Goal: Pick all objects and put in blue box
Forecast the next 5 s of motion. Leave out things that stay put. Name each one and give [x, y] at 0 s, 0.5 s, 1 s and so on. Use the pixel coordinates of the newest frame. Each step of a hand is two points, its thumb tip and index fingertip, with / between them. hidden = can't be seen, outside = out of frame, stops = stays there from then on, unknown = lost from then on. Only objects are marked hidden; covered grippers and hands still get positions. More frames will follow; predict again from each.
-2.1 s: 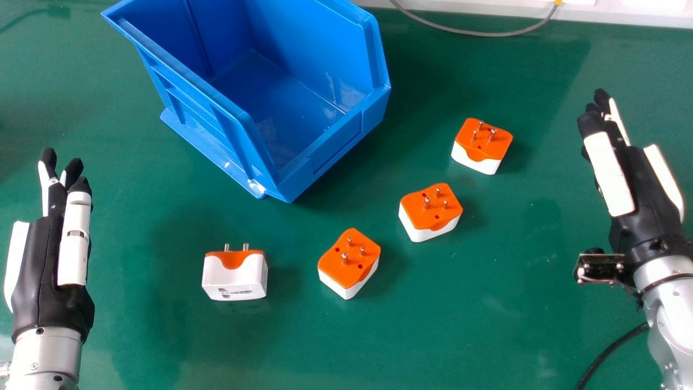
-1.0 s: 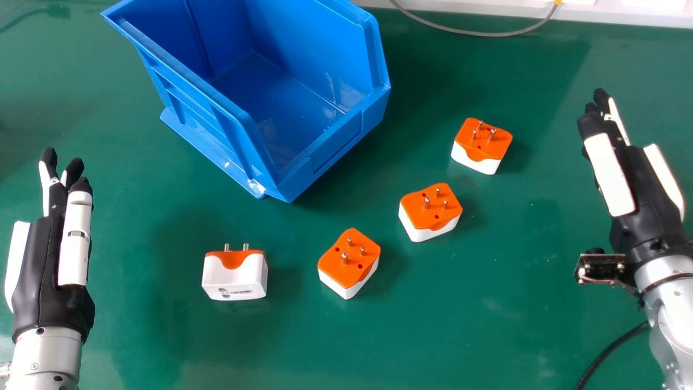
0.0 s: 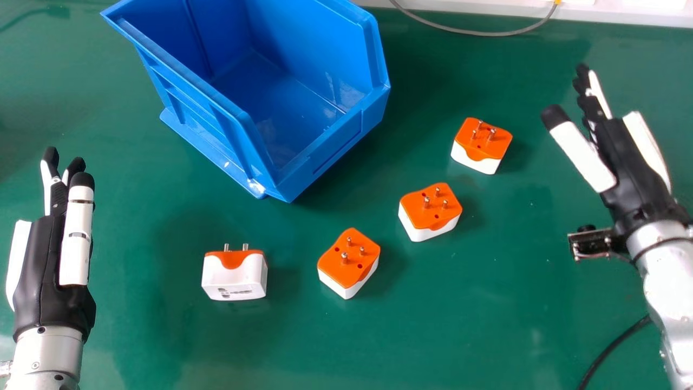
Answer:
right robot hand: [549, 112]/[578, 81] [488, 118]/[537, 38] [478, 131]/[526, 55] [468, 144]/[514, 71] [463, 158]/[504, 82] [459, 172]/[493, 94] [458, 175]/[490, 97] [460, 184]/[490, 107] [463, 185]/[493, 111] stops

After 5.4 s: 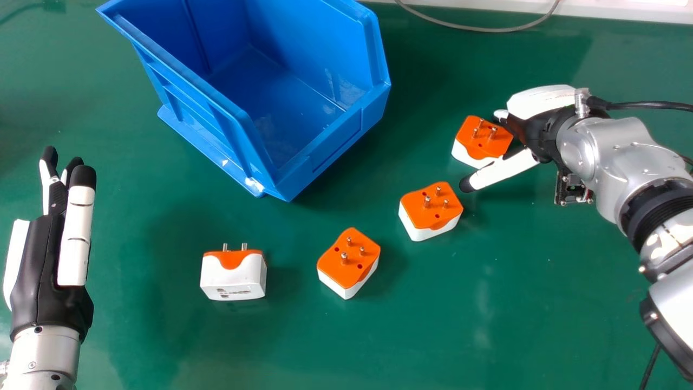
left robot hand: [84, 169]/[78, 159] [83, 174]/[76, 162] [81, 178]/[74, 165] [80, 180]/[72, 166] [84, 181]/[71, 164] [86, 182]/[72, 163] [87, 183]/[72, 162] [86, 182]/[71, 162] [86, 180]/[72, 162] stops
right robot hand: [465, 185]/[496, 115] [465, 184]/[497, 115] [467, 180]/[501, 115] [469, 170]/[507, 117] [468, 162]/[509, 117] [476, 164]/[508, 117] [491, 168]/[508, 120] [502, 172]/[513, 122] [513, 175]/[527, 109] [489, 157]/[505, 52] [475, 156]/[488, 30]

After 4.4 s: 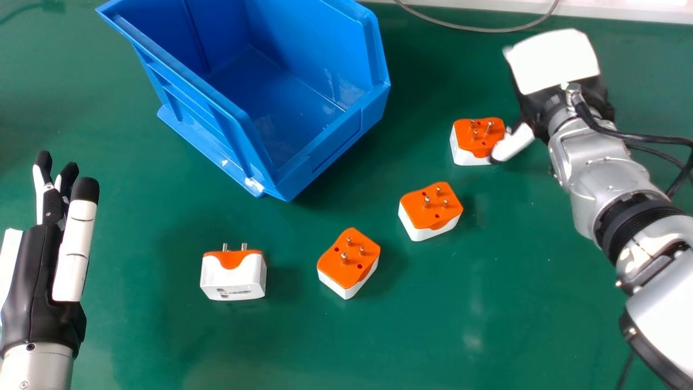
orange and white plug adapter: [479, 142] [471, 139] [471, 139] [471, 139] [471, 139] [471, 139] [471, 142] [470, 154] [473, 156] [474, 156] [465, 135]
left robot hand: [87, 182]/[73, 165] [89, 178]/[74, 163] [88, 176]/[74, 161] [84, 176]/[70, 160] [82, 179]/[67, 162] [73, 182]/[60, 165] [64, 184]/[53, 166] stops
right robot hand: [493, 158]/[509, 60] [475, 151]/[489, 23] [473, 179]/[484, 61] [466, 190]/[479, 80] [465, 193]/[469, 99] [466, 194]/[465, 112] [469, 190]/[464, 117] [471, 182]/[464, 128] [479, 181]/[468, 130] [480, 179]/[470, 130] [470, 159]/[460, 105]

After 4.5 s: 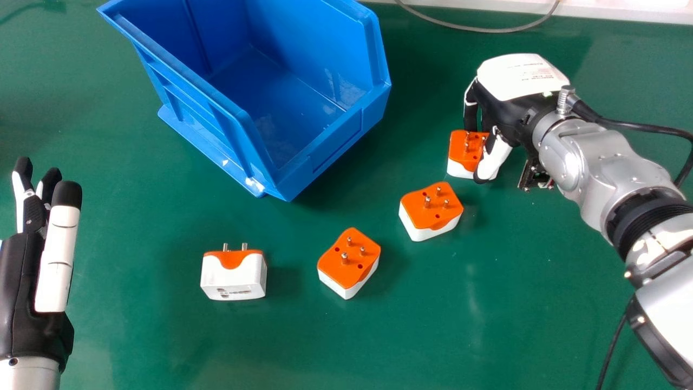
orange and white plug adapter: [474, 156] [465, 135] [455, 114] [420, 101] [347, 98] [281, 88] [260, 52] [282, 51] [268, 113] stops
left robot hand: [68, 185]/[55, 170] [69, 184]/[55, 169] [69, 184]/[54, 168] [73, 181]/[56, 167] [84, 175]/[60, 164] [93, 171]/[64, 161] [96, 169]/[66, 159] [97, 168]/[68, 157] [99, 168]/[70, 157] [104, 166]/[74, 154] [107, 168]/[77, 157]
right robot hand: [480, 179]/[470, 130] [470, 159]/[460, 105] [461, 140]/[450, 80] [427, 127]/[413, 64] [358, 125]/[337, 61] [296, 116]/[270, 51] [269, 80]/[246, 17] [277, 61]/[257, 0] [274, 64]/[261, 0] [281, 86]/[283, 0] [309, 102]/[319, 6]

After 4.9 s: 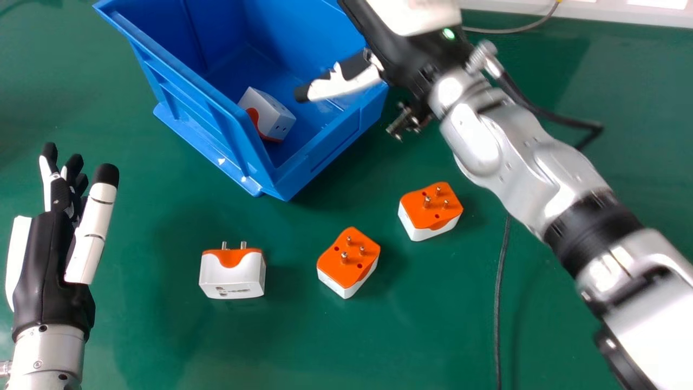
left robot hand: [107, 168]/[77, 157] [105, 168]/[76, 157] [104, 167]/[75, 158] [102, 167]/[75, 158] [101, 169]/[73, 160] [100, 172]/[72, 162] [100, 174]/[70, 164] [97, 174]/[68, 165] [97, 175]/[68, 164] [95, 176]/[66, 164] [91, 178]/[63, 165]
right robot hand: [300, 94]/[312, 0] [345, 132]/[349, 28] [390, 169]/[386, 56] [435, 207]/[423, 85] [439, 211]/[415, 94] [443, 214]/[408, 103] [446, 218]/[400, 113] [444, 215]/[397, 109] [453, 225]/[399, 123] [462, 237]/[400, 138] [471, 251]/[404, 156]

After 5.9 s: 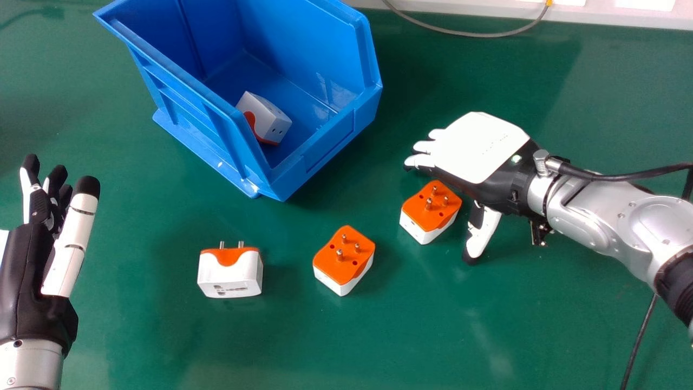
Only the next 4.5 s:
orange and white plug adapter: [431, 212] [432, 215] [433, 216] [433, 216] [433, 216] [433, 216] [443, 214] [445, 213] [443, 212] [434, 200]
left robot hand: [89, 180]/[60, 168] [88, 177]/[60, 165] [88, 175]/[60, 164] [86, 174]/[59, 164] [86, 175]/[58, 164] [84, 174]/[57, 162] [82, 173]/[55, 160] [80, 171]/[53, 157] stops
right robot hand: [469, 258]/[407, 164] [467, 262]/[397, 173] [453, 270]/[382, 184] [451, 282]/[377, 196] [457, 277]/[387, 195] [455, 275]/[390, 193] [458, 252]/[407, 201] [459, 240]/[417, 200] [458, 238]/[417, 199] [449, 229]/[409, 185]

